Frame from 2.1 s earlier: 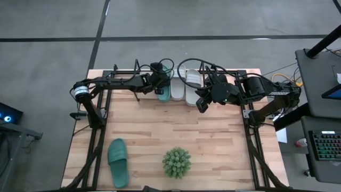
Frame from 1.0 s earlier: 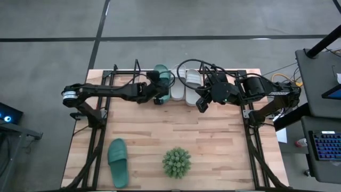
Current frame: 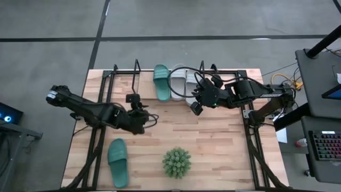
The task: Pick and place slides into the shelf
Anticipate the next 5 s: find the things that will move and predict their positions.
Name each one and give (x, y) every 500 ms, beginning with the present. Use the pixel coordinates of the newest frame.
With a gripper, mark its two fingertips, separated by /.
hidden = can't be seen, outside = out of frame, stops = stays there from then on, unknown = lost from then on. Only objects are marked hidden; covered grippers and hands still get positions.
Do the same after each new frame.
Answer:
robot's left gripper: (148, 106)/(149, 113) (148, 115)/(149, 122) (138, 123)/(139, 130) (129, 136)/(130, 143) (120, 148)/(121, 155) (117, 161)/(117, 168) (117, 163)/(118, 169) (117, 160)/(118, 166) (117, 157)/(119, 163) (117, 154)/(119, 159) (117, 151)/(119, 157)

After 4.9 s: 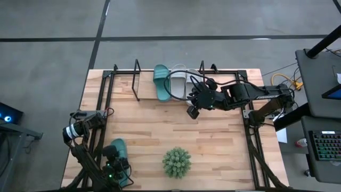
teal slide sandal: (118, 163) (119, 162) (120, 162) (121, 160) (125, 154) (132, 144) (136, 130) (138, 115) (141, 104) (145, 98) (146, 92)
robot's left gripper: (117, 152)/(119, 157) (117, 149)/(118, 154) (118, 151)/(118, 152) (119, 151)/(119, 151) (124, 143)/(124, 143) (131, 133)/(131, 133) (135, 120)/(135, 120) (137, 104)/(137, 104) (139, 93)/(139, 93) (145, 85)/(145, 85) (145, 77)/(145, 77)

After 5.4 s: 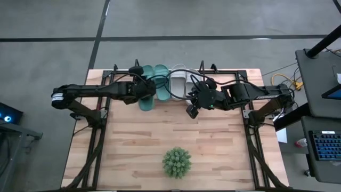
teal slide sandal: (147, 88) (145, 85) (147, 80) (146, 80) (146, 79) (145, 79) (145, 80) (145, 81) (145, 82) stops
robot's left gripper: (146, 76)/(146, 76) (146, 73)/(146, 73) (146, 69)/(146, 69) (149, 69)/(149, 69) (146, 67)/(146, 67) (144, 70)/(144, 70) (144, 69)/(144, 69) (145, 71)/(145, 71) (144, 75)/(144, 75) (146, 73)/(146, 73) (147, 76)/(147, 76)
robot's right gripper: (187, 96)/(188, 94) (187, 95)/(188, 94) (186, 92)/(188, 90) (181, 86)/(183, 84) stops

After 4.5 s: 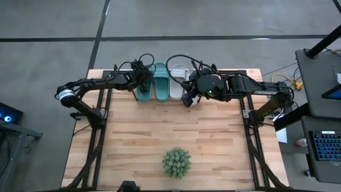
robot's left gripper: (146, 73)/(146, 73) (147, 76)/(147, 76) (148, 75)/(148, 75) (148, 75)/(148, 76) (148, 74)/(148, 76) (148, 75)/(149, 77) (149, 79)/(149, 81) (149, 79)/(150, 81) (148, 77)/(150, 83) (147, 77)/(149, 84) (149, 81)/(150, 88)

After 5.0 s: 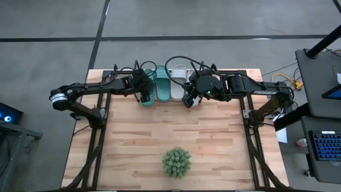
robot's left gripper: (149, 81)/(150, 88) (149, 81)/(151, 88) (148, 85)/(151, 92) (151, 87)/(153, 95) (149, 88)/(150, 95) (144, 91)/(144, 92) (140, 90)/(140, 90) (139, 90)/(139, 90) (133, 88)/(133, 88) (133, 95)/(133, 95) (127, 95)/(127, 95)
robot's right gripper: (183, 86)/(184, 84) (182, 86)/(183, 85) (179, 87)/(180, 85) (180, 86)/(181, 84) (180, 84)/(181, 82) (194, 73)/(195, 71) (201, 71)/(202, 70) (216, 64)/(216, 64) (227, 69)/(227, 69) (238, 75)/(238, 75) (240, 76)/(240, 76)

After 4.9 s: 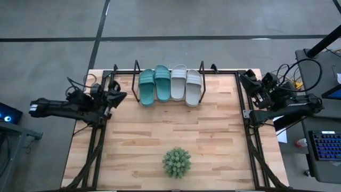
robot's left gripper: (128, 95)/(128, 95) (131, 98)/(131, 98) (127, 99)/(127, 99) (126, 101)/(126, 101) (129, 103)/(129, 103) (132, 106)/(132, 106) (137, 112)/(137, 112) (138, 114)/(138, 114) (138, 116)/(138, 116) stops
robot's right gripper: (240, 76)/(240, 76) (237, 79)/(237, 79) (237, 85)/(237, 85) (237, 90)/(237, 90) (236, 94)/(236, 94) (227, 98)/(227, 98) (220, 102)/(220, 102) (218, 103)/(218, 103) (214, 107)/(214, 107) (210, 112)/(210, 112) (209, 117)/(209, 117)

